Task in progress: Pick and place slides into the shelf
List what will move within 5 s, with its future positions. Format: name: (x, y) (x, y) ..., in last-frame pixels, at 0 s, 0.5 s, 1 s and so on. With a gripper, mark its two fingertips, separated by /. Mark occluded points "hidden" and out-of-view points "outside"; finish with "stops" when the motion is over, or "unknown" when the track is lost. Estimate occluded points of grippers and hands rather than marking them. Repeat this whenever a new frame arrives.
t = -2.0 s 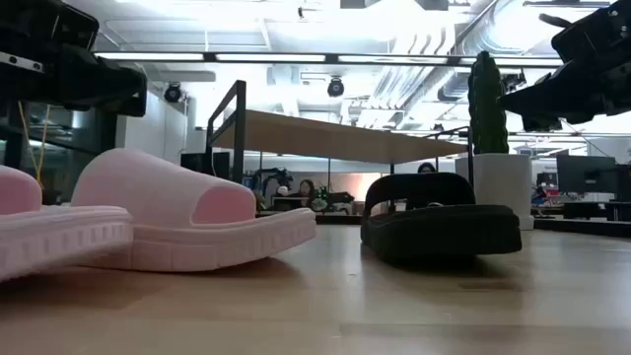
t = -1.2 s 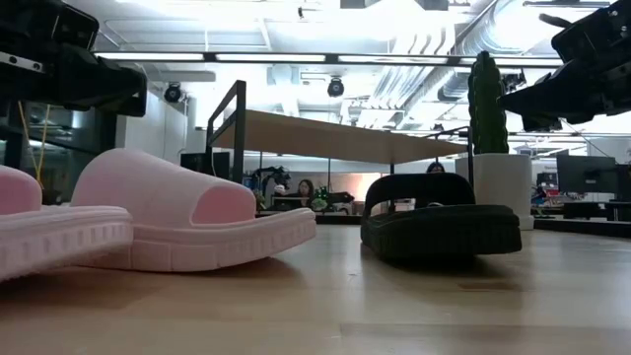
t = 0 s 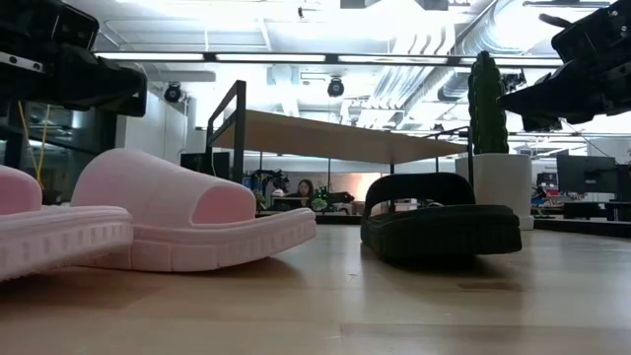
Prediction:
robot's left gripper: (143, 75)/(142, 75) (143, 75)/(143, 75) (143, 75)/(143, 75) (143, 75)/(143, 75) (143, 75)/(143, 75) (143, 75)/(143, 75) (143, 75)/(143, 75) (143, 76)/(143, 76) (146, 79)/(146, 79) (151, 83)/(151, 83) (170, 91)/(170, 91)

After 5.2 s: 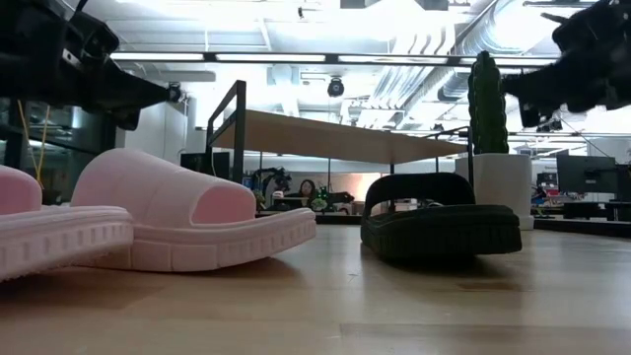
robot's left gripper: (171, 87)/(171, 87) (171, 36)/(171, 36) outside outside outside outside outside outside outside outside outside
robot's right gripper: (497, 85)/(497, 85) (504, 8)/(504, 8) outside outside outside outside outside outside outside outside outside

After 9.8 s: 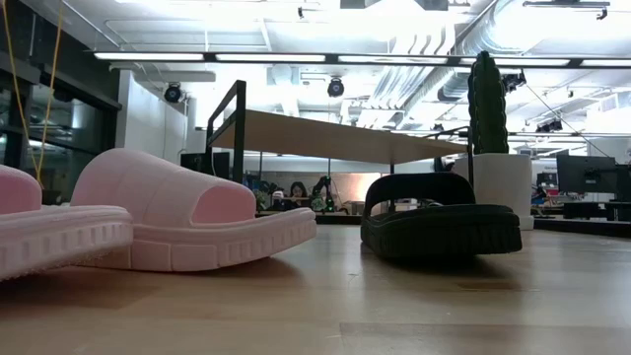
black slide sandal: hidden hidden hidden hidden hidden hidden hidden (616, 221) (590, 169) (573, 138) (547, 93)
robot's right gripper: outside outside outside outside outside outside outside outside outside (582, 108)/(582, 108) (540, 73)/(540, 73)

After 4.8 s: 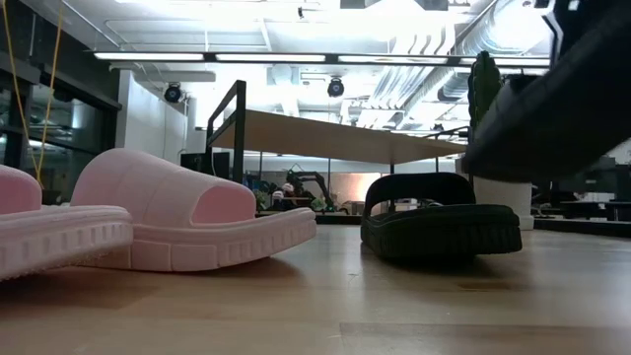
black slide sandal: (557, 106) (532, 73) (492, 50) (456, 30) (444, 28) (438, 38) (426, 44) (414, 50) (406, 58) (405, 68) (403, 78)
robot's right gripper: (555, 92)/(555, 92) (521, 63)/(521, 63) (491, 66)/(491, 66) (443, 6)/(443, 6) (434, 13)/(434, 13) (419, 29)/(419, 29) (409, 34)/(409, 34) (401, 41)/(401, 41) (401, 52)/(401, 52) (400, 55)/(400, 55) (401, 74)/(401, 74)

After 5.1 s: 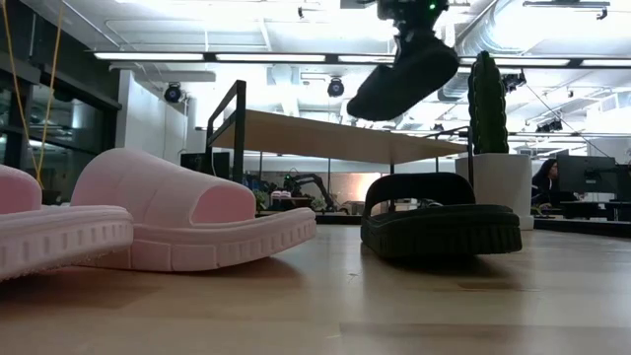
black slide sandal: (403, 80) (402, 81) (408, 69) (439, 34) (470, 19) (477, 38) (482, 69) (476, 84) (462, 101) (446, 110) (434, 119)
robot's right gripper: (393, 76)/(393, 76) (391, 77)/(391, 77) (398, 63)/(398, 63) (428, 28)/(428, 28) (465, 2)/(465, 2) (463, 24)/(463, 24) (467, 55)/(467, 55) (457, 67)/(457, 67) (449, 83)/(449, 83) (430, 94)/(430, 94) (418, 107)/(418, 107)

